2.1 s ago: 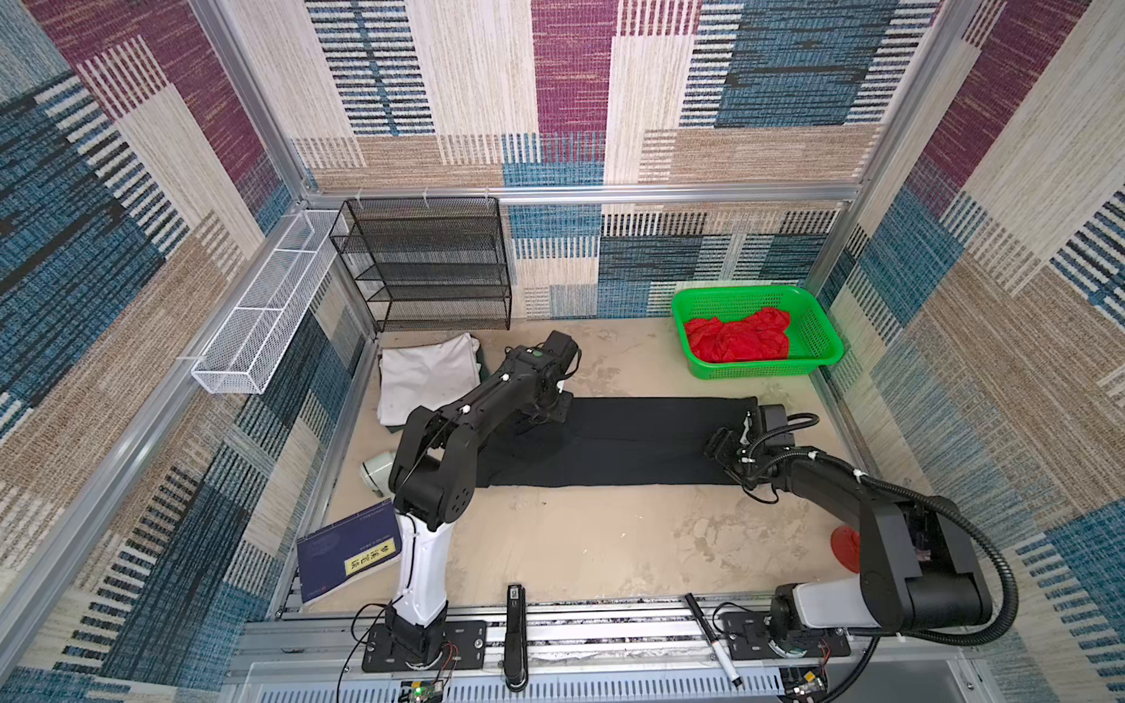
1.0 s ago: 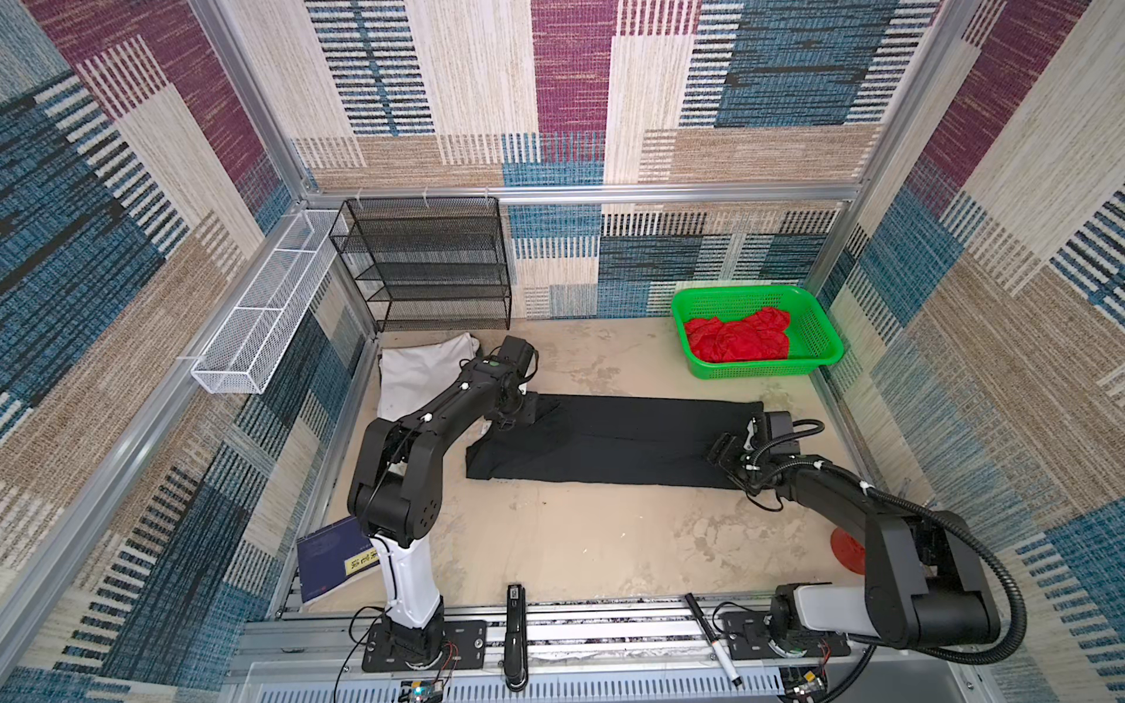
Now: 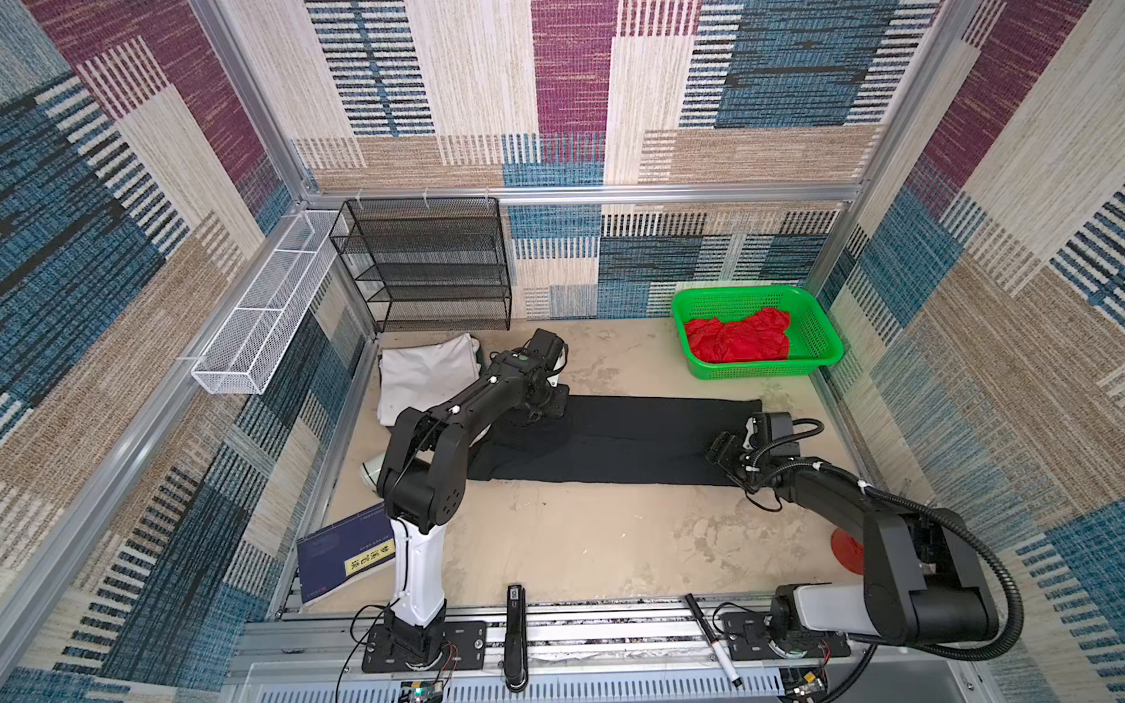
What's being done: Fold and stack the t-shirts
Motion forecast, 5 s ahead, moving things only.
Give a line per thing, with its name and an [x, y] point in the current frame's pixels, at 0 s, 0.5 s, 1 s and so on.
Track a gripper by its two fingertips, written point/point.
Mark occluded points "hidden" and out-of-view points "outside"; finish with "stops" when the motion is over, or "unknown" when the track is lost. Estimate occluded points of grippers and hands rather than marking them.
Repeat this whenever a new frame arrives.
black t-shirt: [615, 439] [615, 439] [615, 439] [615, 439] [615, 439] [615, 439] [615, 439] [629, 446] [641, 440] stops
left gripper: [562, 417]/[547, 417] [575, 408]/[561, 406] [581, 420]/[568, 414] [531, 405]/[518, 403] [528, 395]/[514, 394] [533, 386]/[519, 386] [520, 415]/[504, 415] [543, 425]/[529, 426] [557, 394]/[543, 395] [554, 380]/[541, 381] [533, 385]/[521, 388]
right gripper: [712, 448]/[708, 457] [712, 450]/[708, 459] [713, 453]/[710, 462] [714, 453]/[710, 462] [713, 453]/[709, 462] [712, 453]/[709, 462] [714, 455]/[710, 464] [725, 469]/[722, 477] [735, 475]/[731, 484] [732, 479]/[729, 488] [716, 482]/[713, 492]

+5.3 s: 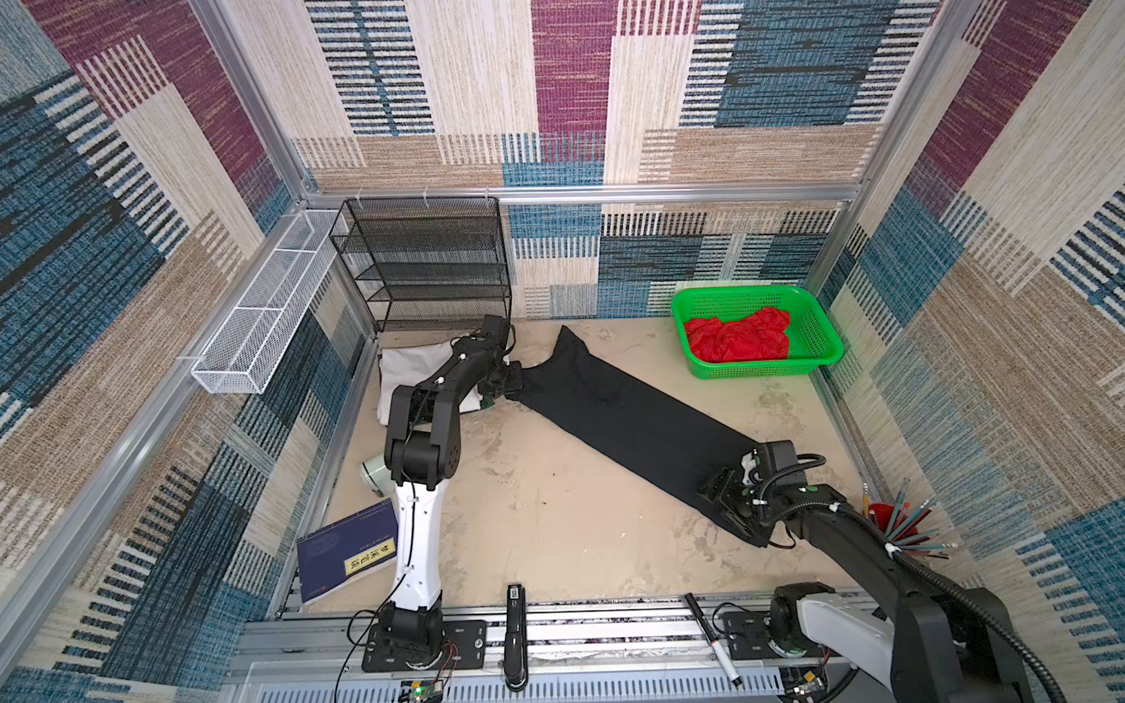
black t-shirt: [643, 434] [644, 435] [650, 438] [650, 432] [623, 439] [598, 448] [591, 450] stops
left gripper: [520, 388]/[510, 392] [516, 382]/[504, 387] [543, 396]/[529, 401] [571, 396]/[557, 399] [562, 371]/[548, 374] [553, 364]/[539, 366] [563, 433]/[549, 435] [573, 511]/[558, 511] [560, 556]/[546, 553] [551, 564]/[538, 560] [553, 570]/[541, 565]
right gripper: [707, 483]/[703, 494] [713, 485]/[710, 495] [716, 479]/[712, 489] [703, 473]/[700, 484] [632, 489]/[629, 500] [583, 466]/[581, 477] [633, 487]/[632, 500] [664, 518]/[662, 533] [659, 534]/[659, 549] stops

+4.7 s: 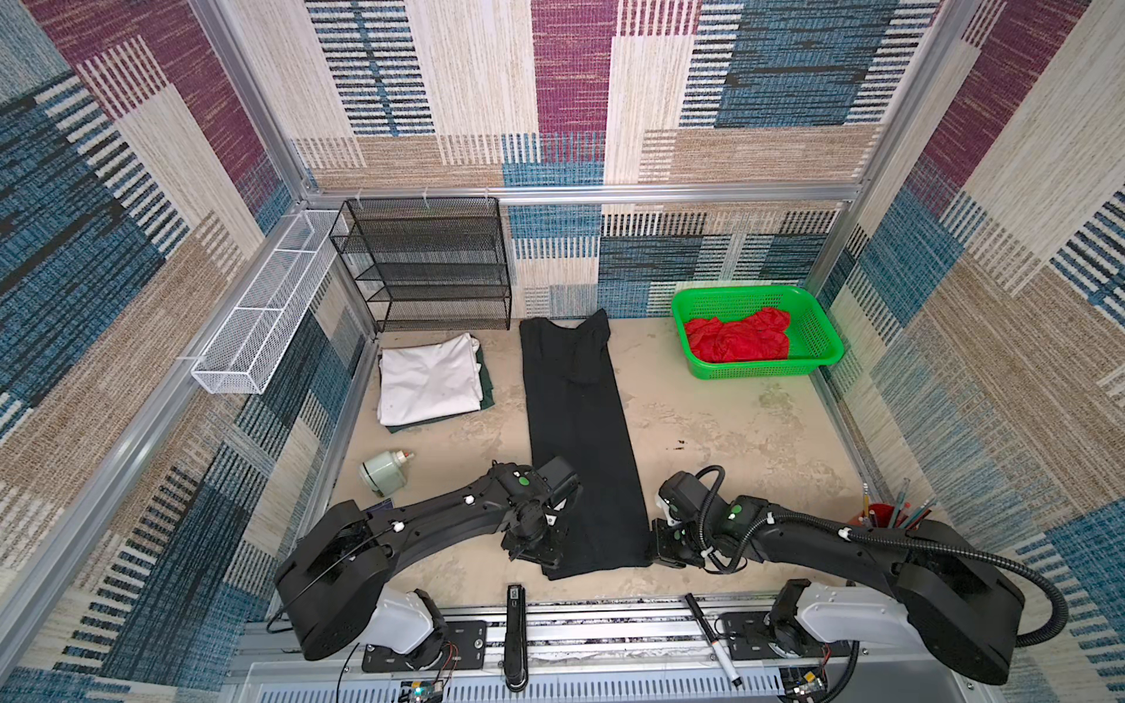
black t-shirt: [584, 453] [584, 453] [582, 455] [582, 455] [581, 456] [580, 457] [575, 431] [573, 411] stops
left gripper: [552, 564]/[540, 561] [554, 573]/[541, 568] [550, 577]/[539, 573] [544, 578]/[535, 576] [540, 578]/[531, 576] [540, 578]/[532, 576] [536, 530]/[530, 532] [534, 463]/[529, 467] [535, 426]/[530, 431] [533, 417]/[527, 422] [533, 413]/[528, 420]
right gripper: [654, 538]/[654, 552] [652, 540]/[652, 554] [651, 546]/[651, 556] [645, 548]/[645, 556] [643, 545]/[643, 553] [649, 542]/[649, 549] [643, 499]/[644, 506] [633, 442]/[635, 449] [626, 411]/[628, 418] [621, 406]/[623, 413] [616, 402]/[618, 410]

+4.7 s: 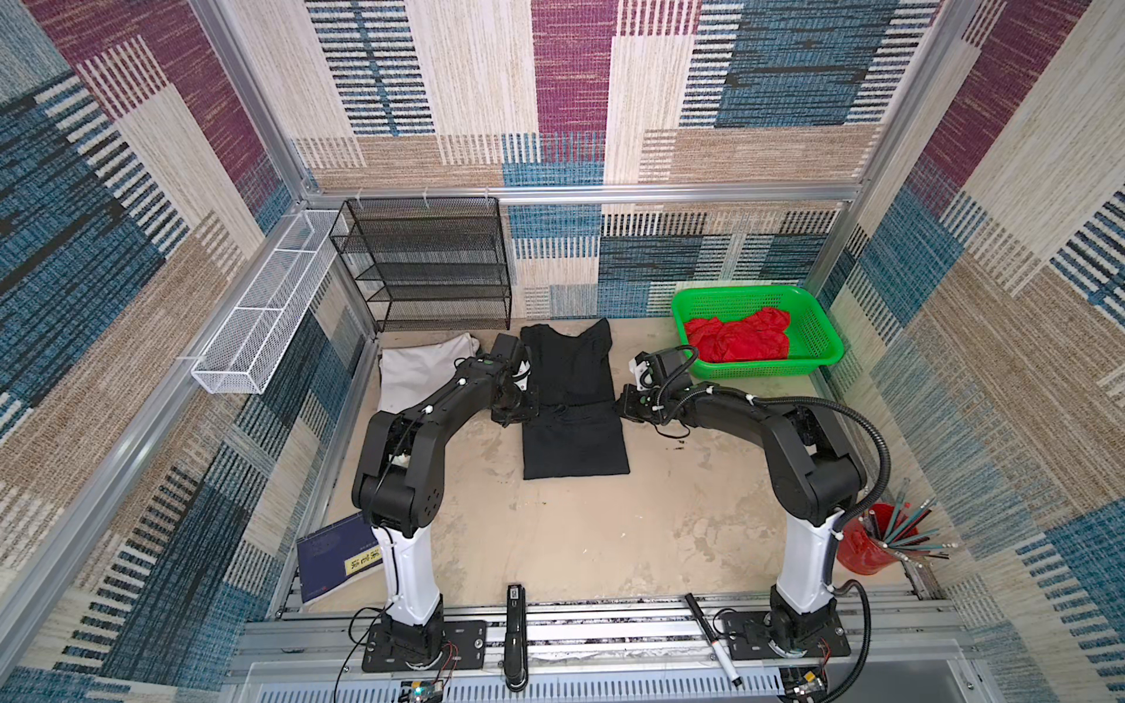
black t-shirt: [571, 402] [571, 402] [571, 402] [572, 403] [573, 404] [573, 404] [574, 410] [574, 416] [575, 424] [580, 452] [580, 452]
left gripper: [533, 413]/[526, 418] [535, 414]/[531, 421] [553, 421]/[545, 427] [563, 412]/[552, 417] [556, 386]/[544, 392] [543, 397]/[534, 404] [541, 426]/[534, 433] [540, 455]/[534, 462] [538, 485]/[534, 492] [543, 491]/[539, 498] [562, 445]/[555, 453]
right gripper: [619, 404]/[621, 411] [615, 404]/[616, 413] [610, 428]/[610, 439] [606, 446]/[606, 459] [605, 439]/[607, 450] [608, 397]/[608, 406] [614, 422]/[614, 431] [620, 448]/[620, 456] [627, 474]/[627, 483] [623, 476]/[623, 486] [606, 436]/[606, 447]

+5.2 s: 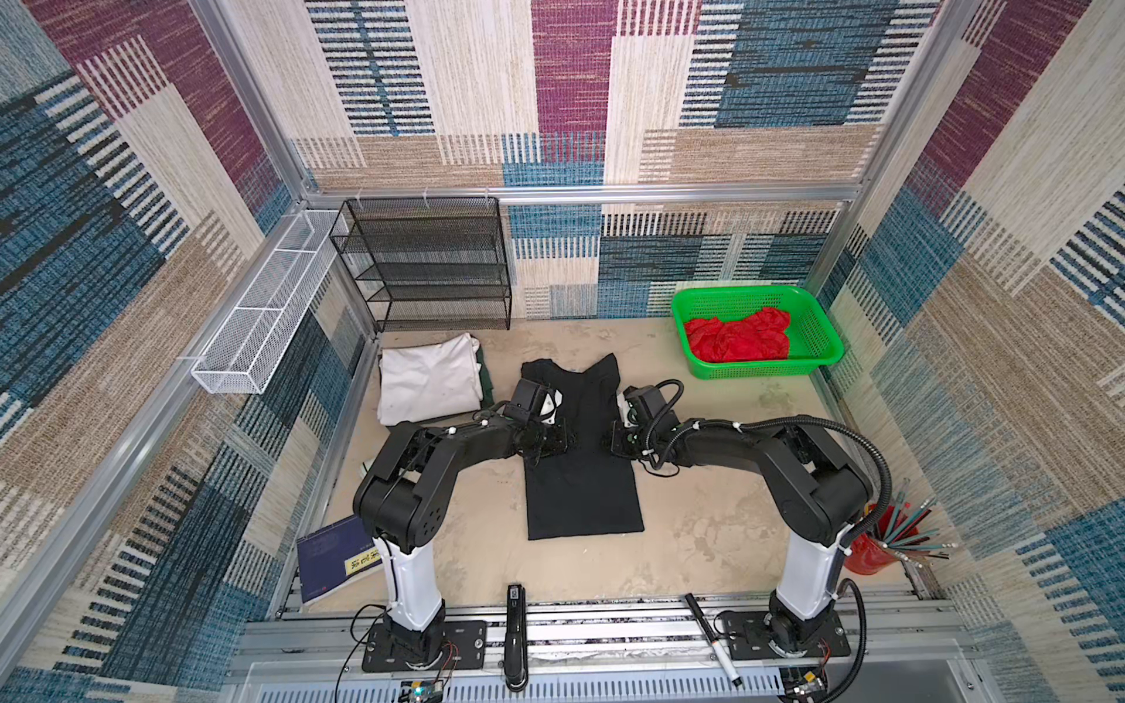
black t-shirt: [580, 452] [583, 450] [584, 450] [584, 450] [584, 450] [584, 450] [584, 450] [591, 459] [598, 466] stops
left gripper: [566, 443]/[557, 452] [540, 446]/[536, 453] [531, 491]/[529, 501] [532, 518]/[530, 530] [566, 524]/[560, 534] [585, 524]/[578, 534] [572, 524]/[566, 534] [555, 530]/[550, 542] [558, 545]/[554, 558] [564, 552]/[561, 562] [569, 555]/[566, 562]
right gripper: [612, 439]/[612, 450] [627, 443]/[627, 453] [633, 465]/[633, 477] [639, 482]/[639, 495] [633, 512]/[633, 524] [633, 515]/[633, 527] [634, 515]/[634, 527] [647, 517]/[647, 530] [665, 527]/[665, 540] stops

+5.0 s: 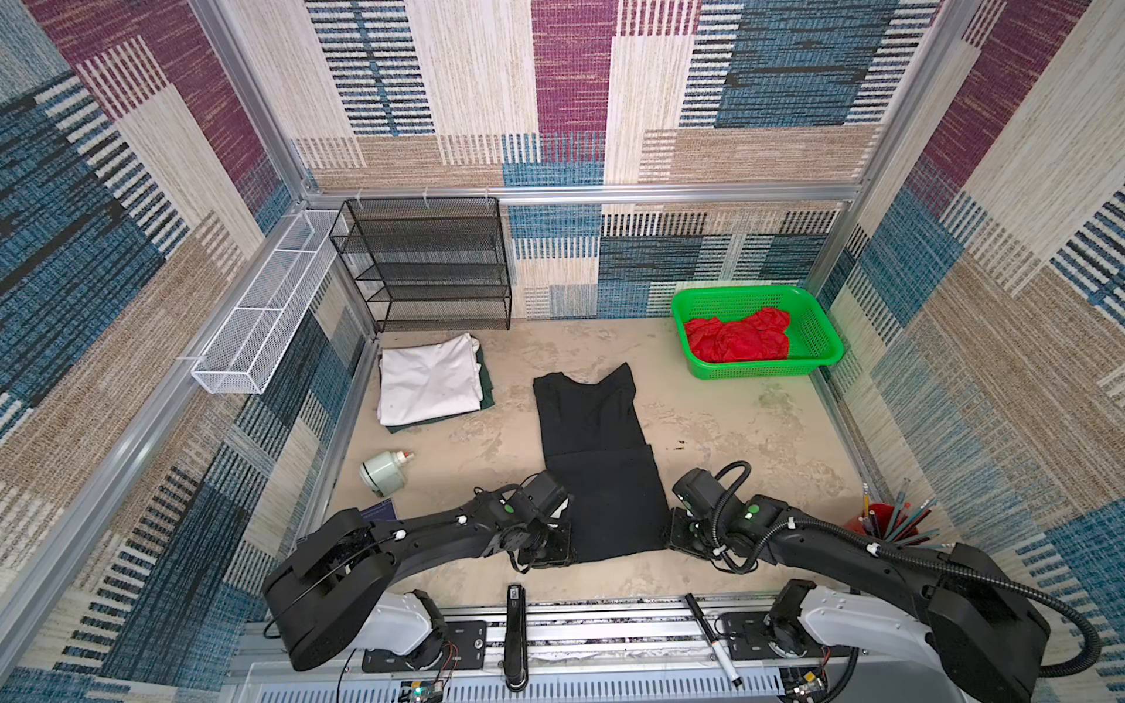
black t-shirt: [599, 467] [598, 467] [597, 455] [596, 438] [598, 427] stops
left gripper: [569, 555]/[566, 562] [563, 554]/[559, 561] [556, 512]/[553, 519] [550, 455]/[547, 462] [547, 399]/[543, 406] [545, 381]/[539, 390] [567, 376]/[559, 388] [570, 382]/[561, 393] [568, 388]/[560, 398] [565, 394]/[559, 404] [563, 400]/[557, 410]
right gripper: [670, 529]/[670, 540] [666, 526]/[666, 535] [662, 489]/[662, 498] [659, 439]/[659, 448] [647, 381]/[649, 390] [626, 368]/[630, 377] [605, 367]/[612, 376] [607, 374]/[614, 383] [614, 377]/[620, 385] [621, 377]/[627, 386] [628, 378]/[633, 387]

